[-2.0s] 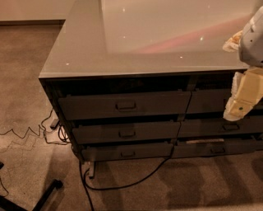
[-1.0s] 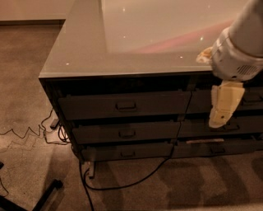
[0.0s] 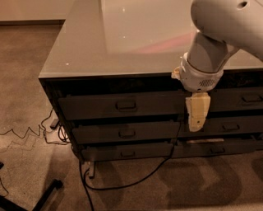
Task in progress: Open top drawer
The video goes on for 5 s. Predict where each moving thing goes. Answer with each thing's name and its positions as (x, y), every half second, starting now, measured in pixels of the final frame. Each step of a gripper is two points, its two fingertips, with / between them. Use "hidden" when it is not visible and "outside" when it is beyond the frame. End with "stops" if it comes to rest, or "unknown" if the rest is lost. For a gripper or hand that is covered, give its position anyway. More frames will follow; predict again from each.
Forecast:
robot gripper: (172, 76)/(194, 130) (165, 76)/(184, 127) (159, 75)/(174, 123) (154, 78)/(167, 122) (153, 79)/(164, 120) (155, 80)/(163, 120) (159, 82)/(166, 123) (159, 86)/(166, 126) (153, 87)/(161, 129) (152, 91)/(157, 131) (150, 95)/(153, 133)

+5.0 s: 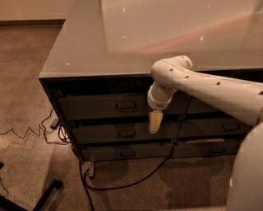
gray drawer with metal handle: (125, 100) (125, 100) (125, 100) (125, 101) (125, 102) (125, 105) (125, 106) (125, 108) (125, 109) (125, 111) (125, 112)
green chip bag: (126, 84) (126, 84) (126, 84) (126, 84) (126, 86) (126, 88) (126, 90) (126, 91) (126, 93) (126, 94) (126, 96)
robot gripper: (150, 95)/(153, 133) (151, 96)/(153, 130) (151, 97)/(152, 127) (150, 98)/(151, 123) (147, 101)/(148, 116) (147, 105)/(148, 114) (147, 106)/(148, 116) (147, 106)/(149, 120) (148, 106)/(151, 128) (149, 105)/(153, 135) (151, 109)/(155, 138)

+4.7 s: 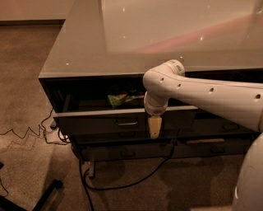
gray drawer with metal handle: (125, 111) (126, 113) (126, 115) (126, 124) (127, 126) (126, 125) (126, 121) (126, 119) (126, 119) (126, 119) (126, 121)
green chip bag: (126, 95) (126, 96) (126, 98) (127, 108) (127, 111) (127, 109) (127, 105) (127, 104) (127, 103) (127, 103) (127, 106)
robot gripper: (150, 105)/(154, 138) (152, 111)/(156, 138) (155, 118)/(158, 137) (161, 130)/(163, 144) (162, 134)/(165, 145) (162, 132)/(165, 145) (162, 127)/(165, 144) (161, 119)/(166, 154) (163, 118)/(167, 155) (164, 121)/(168, 153) (166, 127)/(169, 147)

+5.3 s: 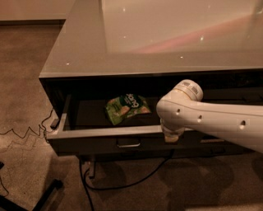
gray drawer with metal handle: (127, 124) (127, 130) (127, 131) (127, 132) (127, 132) (127, 132) (127, 131) (127, 128) stops
green chip bag: (127, 108) (127, 115) (128, 117) (128, 117) (128, 118) (128, 118) (128, 117) (127, 113) stops
robot gripper: (168, 132)/(171, 143) (171, 141)/(173, 152) (172, 144)/(174, 155) (173, 145)/(175, 155) (174, 145)/(176, 156) (174, 145)/(176, 156) (174, 144)/(176, 156) (173, 137)/(177, 159) (174, 121)/(177, 162) (176, 106)/(177, 159) (176, 102)/(176, 150)

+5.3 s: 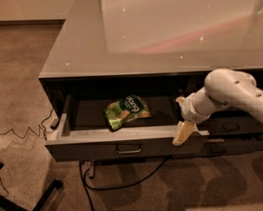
gray drawer with metal handle: (127, 127) (127, 127) (127, 127) (127, 127) (127, 127) (127, 127) (127, 127) (127, 129) (127, 132) (128, 135) (128, 136)
green chip bag: (127, 112) (127, 112) (127, 112) (127, 112) (127, 112) (127, 112) (127, 112) (127, 114) (127, 117) (128, 121) (128, 123)
robot gripper: (176, 100)/(175, 144) (177, 96)/(176, 141) (178, 92)/(178, 138) (167, 91)/(168, 131) (159, 104)/(160, 124) (159, 117)/(159, 124) (157, 124)/(158, 128) (159, 128)/(160, 132) (164, 132)/(165, 136) (170, 137)/(171, 141) (174, 139)/(175, 144)

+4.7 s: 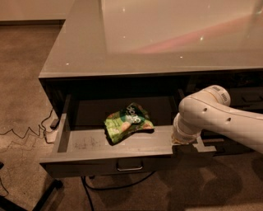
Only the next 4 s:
gray drawer with metal handle: (128, 136) (128, 137) (128, 139) (128, 140) (128, 143) (129, 145) (129, 145) (129, 147) (129, 153)
green chip bag: (128, 122) (128, 124) (128, 126) (128, 128) (129, 131) (129, 134) (129, 135) (129, 137) (129, 143)
robot gripper: (172, 139)/(173, 143) (173, 141)/(175, 145) (171, 143)/(173, 148) (170, 145)/(172, 150) (169, 150)/(171, 155) (168, 149)/(170, 154) (168, 149)/(170, 154) (169, 143)/(172, 159) (171, 125)/(176, 173)

